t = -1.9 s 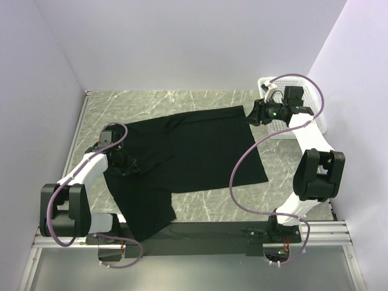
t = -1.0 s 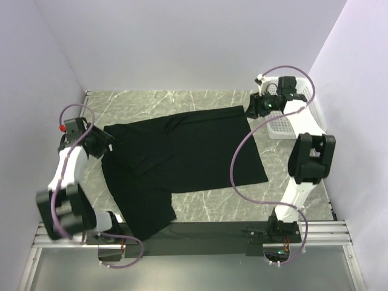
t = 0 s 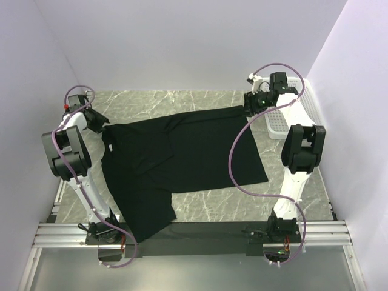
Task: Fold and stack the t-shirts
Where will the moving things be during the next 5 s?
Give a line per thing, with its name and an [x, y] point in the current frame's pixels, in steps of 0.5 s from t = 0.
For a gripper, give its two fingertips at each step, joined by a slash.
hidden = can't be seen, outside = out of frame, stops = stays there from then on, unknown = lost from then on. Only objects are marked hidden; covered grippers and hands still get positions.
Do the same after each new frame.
robot's left gripper: [106, 128]/[109, 123] [107, 126]/[107, 126] [99, 121]/[99, 121] stops
robot's right gripper: [241, 115]/[247, 112] [241, 116]/[247, 113] [242, 113]/[248, 108] [234, 108]/[237, 100] [233, 108]/[234, 102] [232, 112]/[233, 108] [232, 117]/[232, 117] [235, 112]/[240, 100] [234, 110]/[239, 99] [233, 112]/[236, 103] [233, 114]/[235, 107]

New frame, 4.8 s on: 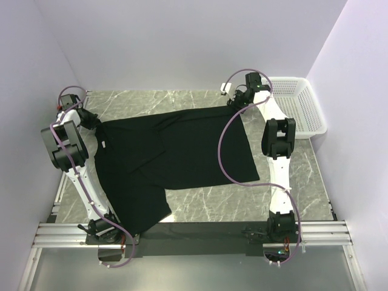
robot's right gripper: [233, 111]/[235, 105] [232, 111]/[233, 110] [236, 115]/[236, 115] [238, 118]/[238, 118] [238, 108]/[238, 108] [242, 122]/[242, 122] [242, 112]/[244, 103] [215, 133]/[216, 126] [211, 123]/[215, 116] [213, 128]/[214, 126] [217, 130]/[217, 130]

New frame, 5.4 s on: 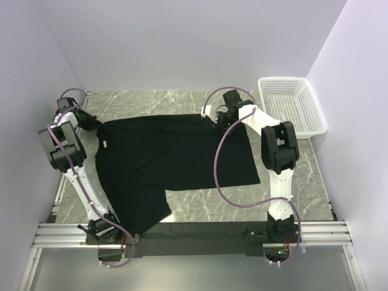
black t-shirt: [169, 161] [169, 161] [169, 161] [169, 161] [170, 159] [173, 157] [173, 155] stops
robot's right gripper: [220, 134]/[221, 129] [228, 101]/[231, 99] [237, 115]/[243, 113] [236, 118]/[241, 117] [240, 115]/[240, 115] [241, 106]/[241, 106] [241, 105]/[243, 104] [239, 105]/[242, 105] stops

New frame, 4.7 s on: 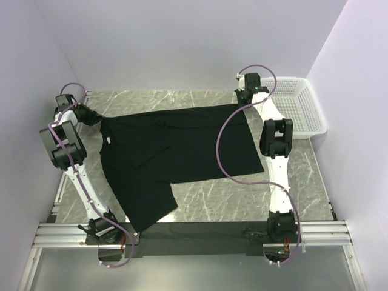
robot's left gripper: [104, 117]/[104, 117] [104, 117]/[104, 117] [104, 117]/[104, 117] [104, 117]/[104, 117] [102, 118]/[105, 113] [103, 120]/[106, 116] [111, 127]/[113, 123] [113, 131]/[115, 128] [114, 129]/[114, 129] [112, 131]/[114, 128] [111, 129]/[114, 125]
robot's right gripper: [240, 108]/[240, 108] [241, 103]/[241, 103] [241, 100]/[241, 100] [242, 94]/[242, 94] [241, 94]/[247, 92] [231, 98]/[238, 94] [233, 101]/[240, 97] [234, 101]/[241, 97] stops

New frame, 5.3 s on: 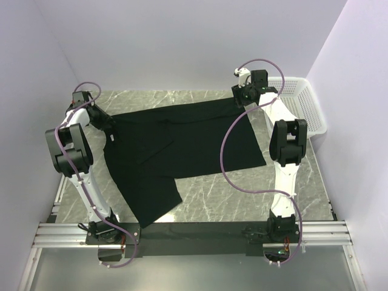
robot's left gripper: [111, 126]/[114, 122] [114, 128]/[117, 124] [113, 131]/[116, 127] [113, 131]/[116, 128] [110, 132]/[114, 128] [108, 129]/[114, 124] [112, 127]/[116, 123] [113, 128]/[116, 124] [114, 131]/[117, 127] [115, 129]/[115, 129] [113, 130]/[113, 130]

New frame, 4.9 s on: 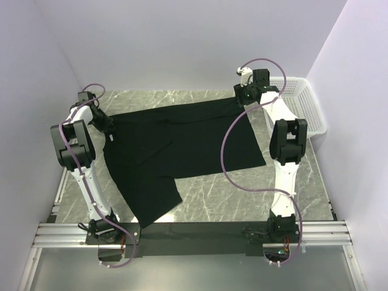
robot's left gripper: [114, 130]/[114, 130] [113, 130]/[113, 130] [113, 130]/[113, 130] [113, 130]/[113, 130] [113, 130]/[113, 130] [113, 131]/[113, 131] [111, 132]/[111, 132] [108, 132]/[113, 126] [100, 121]/[107, 113] [111, 162]/[118, 150] [123, 186]/[131, 175]
robot's right gripper: [236, 103]/[243, 100] [238, 107]/[244, 106] [238, 115]/[243, 114] [238, 111]/[244, 110] [238, 113]/[242, 113] [242, 111]/[242, 111] [243, 109]/[243, 109] [243, 110]/[249, 109] [236, 104]/[243, 101] [243, 148]/[244, 139] [252, 160]/[253, 150]

